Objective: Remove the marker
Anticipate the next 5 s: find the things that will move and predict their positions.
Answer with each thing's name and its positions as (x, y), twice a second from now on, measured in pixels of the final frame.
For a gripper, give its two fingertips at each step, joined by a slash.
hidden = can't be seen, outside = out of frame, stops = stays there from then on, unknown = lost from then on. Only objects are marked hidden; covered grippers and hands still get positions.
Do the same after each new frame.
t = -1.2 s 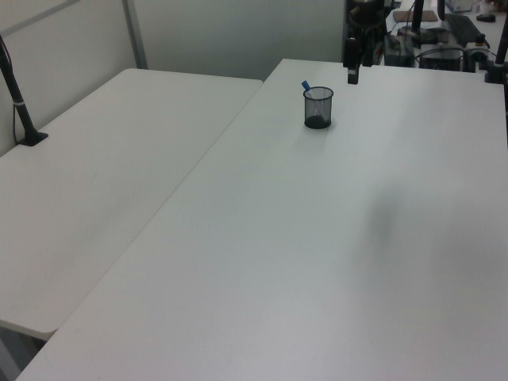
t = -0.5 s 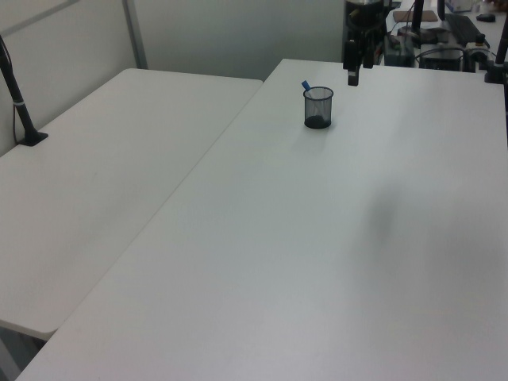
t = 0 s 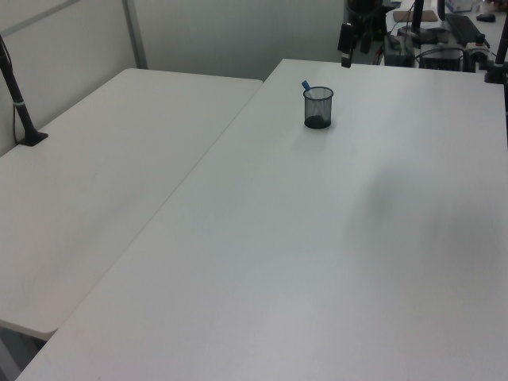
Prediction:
blue and white marker: (315, 102) (315, 102) (315, 102) (315, 102) (315, 102) (314, 102) (313, 99) (316, 81) (319, 78) (314, 119) (308, 147)
gripper: (363, 53)/(346, 67) (346, 53)/(326, 64) (329, 60)/(311, 69) (319, 74)/(304, 82) (314, 78)/(301, 85) (307, 82)/(301, 86) (304, 81)/(300, 83) (302, 49)/(298, 51) (304, 60)/(301, 63) (292, 100)/(290, 104) (289, 129)/(285, 137)

